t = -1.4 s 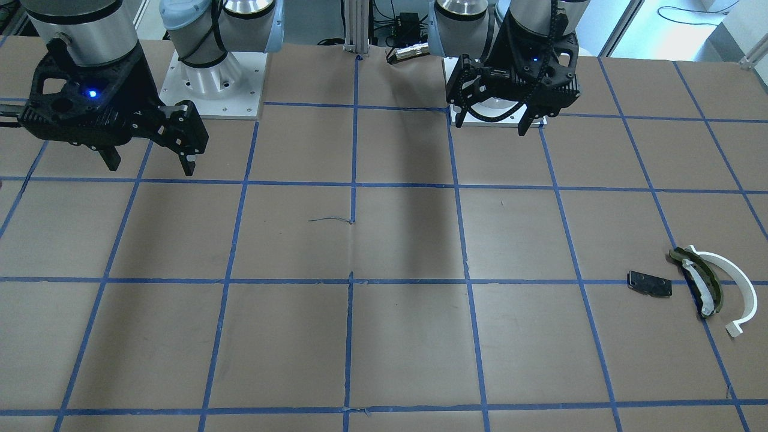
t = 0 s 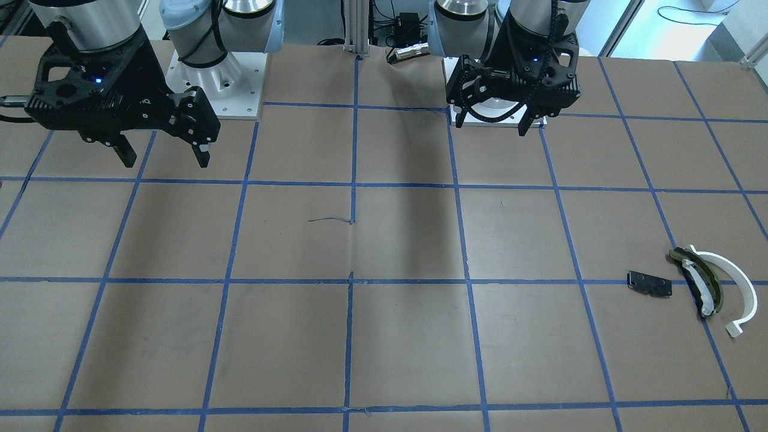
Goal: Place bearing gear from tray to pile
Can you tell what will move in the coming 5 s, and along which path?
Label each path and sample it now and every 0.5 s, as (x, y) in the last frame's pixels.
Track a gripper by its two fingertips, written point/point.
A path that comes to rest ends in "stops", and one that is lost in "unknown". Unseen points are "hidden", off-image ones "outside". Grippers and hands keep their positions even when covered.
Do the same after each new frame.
robot's right gripper: (203, 162)/(135, 162) (108, 165)/(30, 173) outside outside outside outside outside outside outside outside outside

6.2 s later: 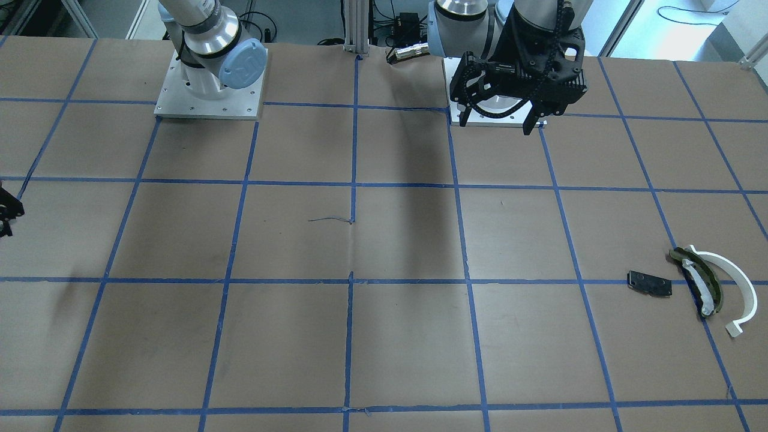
robot's left gripper: (522, 132)/(464, 124) (522, 132)/(464, 124) (520, 133)/(462, 125) (519, 133)/(462, 125) (519, 134)/(462, 126) (516, 141)/(460, 134) (480, 184)/(428, 182) (414, 226)/(369, 232) (396, 238)/(358, 253) (391, 246)/(354, 261) (387, 248)/(355, 259)
robot's right gripper: (14, 235)/outside (121, 259)/(105, 266) (259, 258)/(244, 262) (351, 262)/(338, 265) (362, 260)/(340, 269) (310, 271)/(264, 288) (152, 271)/(96, 286) outside outside outside outside

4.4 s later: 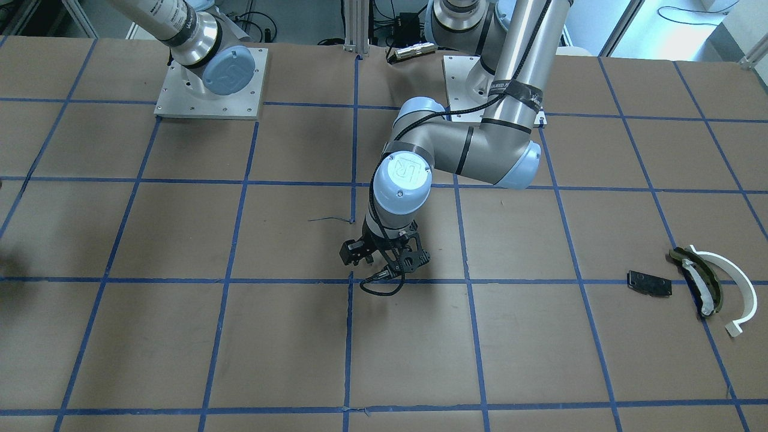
robot's left gripper: (392, 245)/(355, 261) (388, 247)/(354, 259) (375, 251)/(364, 255) (379, 249)/(374, 251) (489, 237)/(483, 239) (585, 223)/(580, 224) (613, 226)/(608, 227) (612, 230)/(606, 231) (630, 227)/(604, 234) (630, 225)/(595, 233) (610, 226)/(573, 235)
robot's right gripper: outside outside outside outside outside outside outside (152, 247)/(133, 247) (291, 250)/(275, 248) (354, 263)/(340, 261) (361, 263)/(346, 262)

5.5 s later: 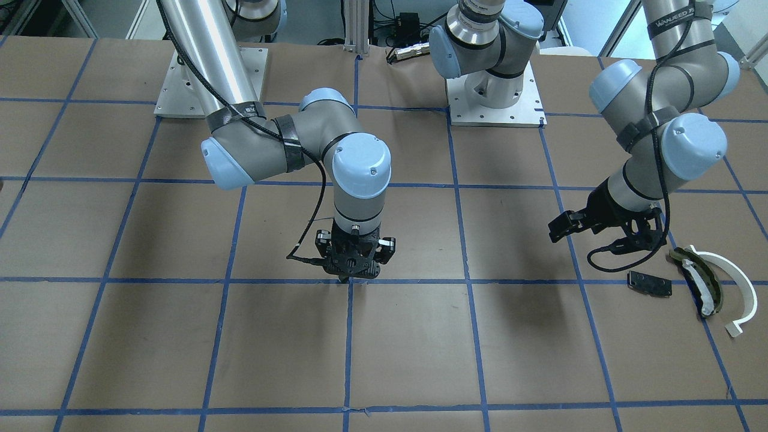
robot's left gripper: (589, 231)/(552, 239) (571, 232)/(532, 240) (541, 236)/(502, 241) (479, 246)/(440, 259) (392, 266)/(351, 282) (365, 270)/(326, 287) (359, 270)/(326, 284) (357, 272)/(327, 285) (347, 275)/(334, 280) (360, 277)/(349, 281) (490, 269)/(478, 270)
robot's right gripper: (368, 266)/(340, 262) (371, 266)/(336, 262) (339, 264)/(295, 263) (264, 205)/(208, 207) (240, 167)/(174, 170) (238, 152)/(172, 154) (240, 143)/(174, 145) stops

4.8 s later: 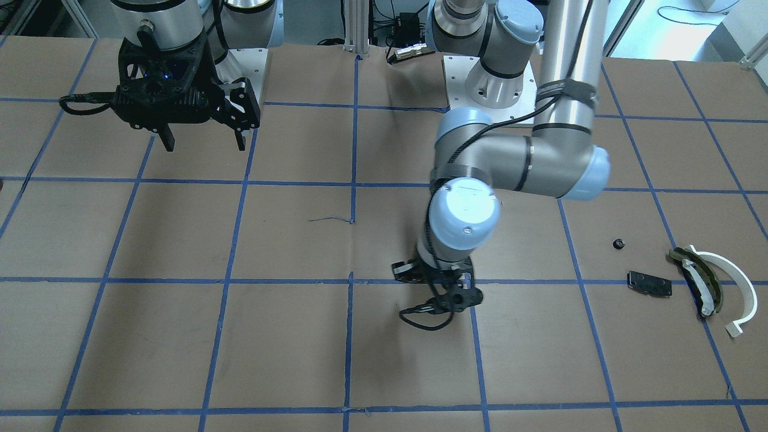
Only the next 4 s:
robot's left gripper: (427, 276)/(416, 278) (572, 250)/(561, 250) (607, 248)/(597, 247) (610, 249)/(600, 249) (614, 242)/(602, 242) (622, 237)/(597, 239) (590, 204)/(556, 207) (550, 133)/(510, 130) (589, 154)/(547, 155)

